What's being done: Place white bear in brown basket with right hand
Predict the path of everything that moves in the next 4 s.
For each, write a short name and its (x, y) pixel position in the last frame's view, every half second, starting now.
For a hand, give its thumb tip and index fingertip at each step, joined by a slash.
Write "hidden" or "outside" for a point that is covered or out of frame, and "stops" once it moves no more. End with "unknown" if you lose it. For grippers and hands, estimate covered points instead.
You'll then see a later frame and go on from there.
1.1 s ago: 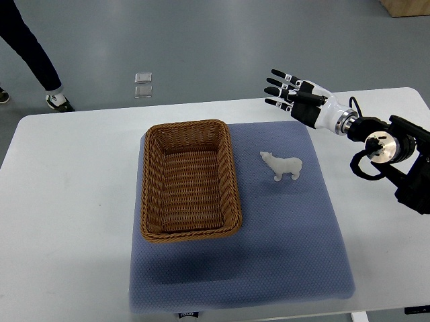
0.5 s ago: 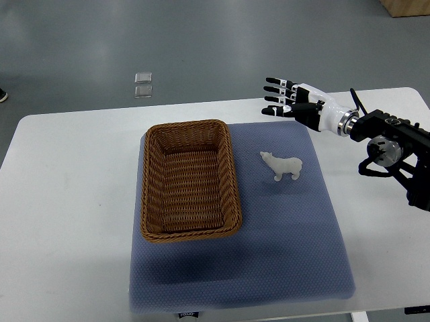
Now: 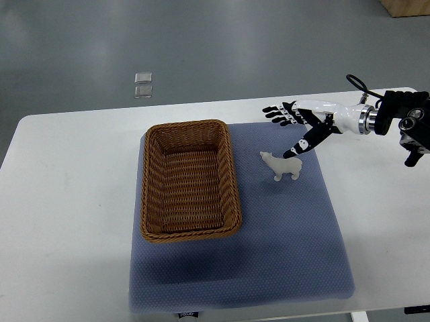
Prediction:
white toy bear: (282, 166) (282, 166) (279, 157) (274, 146) (258, 134) (203, 131) (192, 168) (190, 168) (187, 167)
right robot hand: (284, 156)/(263, 110) (285, 180)/(259, 136) (279, 170)/(260, 133) (274, 158)/(262, 127) (257, 145)/(250, 120) (204, 136)/(191, 102) (199, 140)/(176, 91) (222, 128)/(213, 87) (240, 118)/(243, 84)

